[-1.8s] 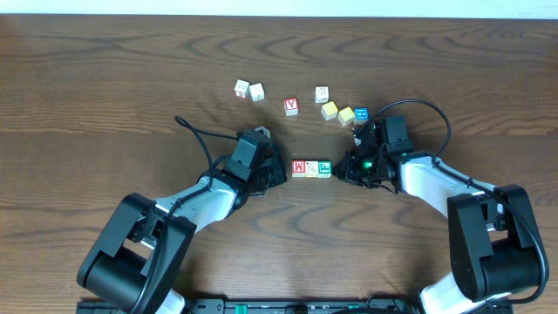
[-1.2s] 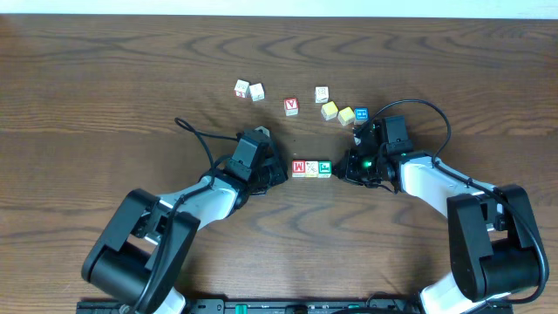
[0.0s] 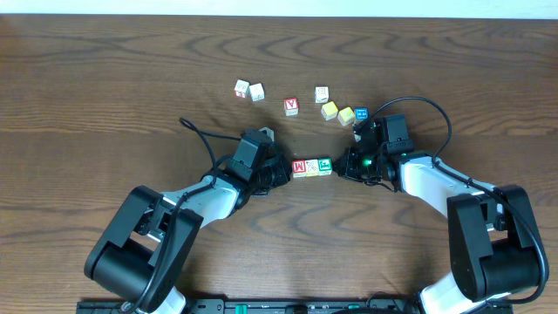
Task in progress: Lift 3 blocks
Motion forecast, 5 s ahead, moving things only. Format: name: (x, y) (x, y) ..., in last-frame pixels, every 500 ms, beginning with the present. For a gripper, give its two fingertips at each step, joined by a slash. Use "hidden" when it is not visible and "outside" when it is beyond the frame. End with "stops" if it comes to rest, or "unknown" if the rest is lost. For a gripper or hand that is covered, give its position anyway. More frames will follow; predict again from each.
red M letter block: (298, 168) (298, 168) (298, 168) (298, 167) (297, 165) (296, 164) (297, 161) (297, 159) stops
yellow and white block: (311, 167) (311, 168) (311, 168) (311, 167) (310, 165) (310, 162) (311, 160) (311, 158) stops
green letter block: (324, 167) (324, 167) (324, 168) (324, 167) (324, 164) (324, 161) (325, 159) (325, 157) stops
robot's left gripper: (289, 169)/(290, 169) (289, 169)/(290, 168) (289, 165)/(291, 165) (289, 165)/(290, 165) (287, 166)/(288, 165) (287, 162)/(288, 162) (287, 160)/(289, 160) (288, 157)/(289, 157) stops
robot's right gripper: (332, 167)/(332, 167) (331, 167)/(331, 167) (331, 165)/(331, 165) (330, 164)/(330, 164) (330, 159)/(330, 159) (330, 158)/(330, 158) (331, 155)/(331, 155) stops

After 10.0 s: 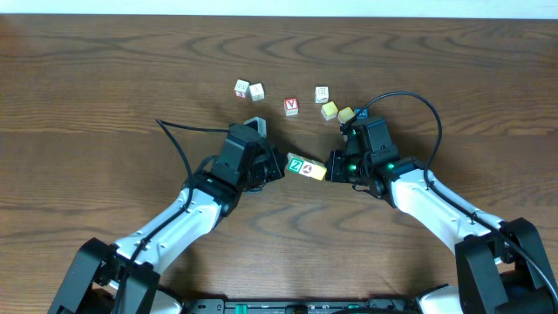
red M letter block: (295, 163) (293, 169) (296, 173) (297, 174) stops
robot's left gripper: (286, 159)/(287, 158) (284, 168)/(285, 168) (287, 171)/(288, 171) stops

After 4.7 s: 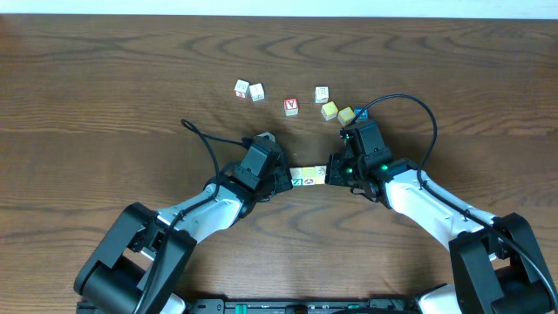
robot's left gripper: (287, 174)/(288, 174) (287, 175)/(288, 175) (285, 175)/(289, 174) (284, 176)/(289, 175) (280, 180)/(286, 178) (265, 181)/(271, 179) (232, 174)/(256, 164) (210, 178)/(237, 166) stops
robot's right gripper: (328, 170)/(328, 170) (329, 172)/(329, 172) (330, 174)/(330, 174) (331, 177)/(331, 177) (333, 179)/(333, 179) (344, 179)/(344, 179) (338, 172)/(379, 179) (363, 210)/(409, 212) (371, 224)/(415, 227) stops

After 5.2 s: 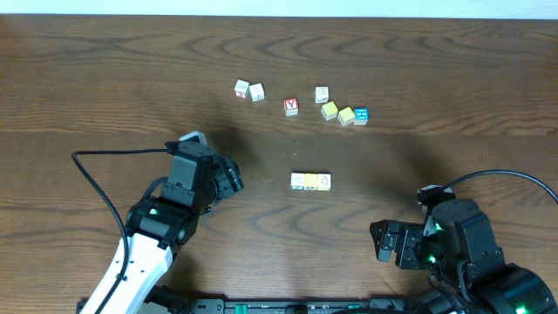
robot's left gripper: (207, 178)/(235, 166) (207, 178)/(235, 166) (207, 178)/(235, 166) (207, 178)/(235, 166) (207, 178)/(235, 166) (207, 178)/(235, 166) (207, 178)/(235, 166) (207, 178)/(235, 166) (203, 190)/(232, 178) (195, 179)/(228, 179) (180, 173)/(212, 176)
robot's right gripper: (372, 227)/(417, 231) (387, 202)/(432, 204) (390, 188)/(434, 182) (390, 183)/(436, 173) (386, 181)/(431, 171) (393, 179)/(440, 174) stops

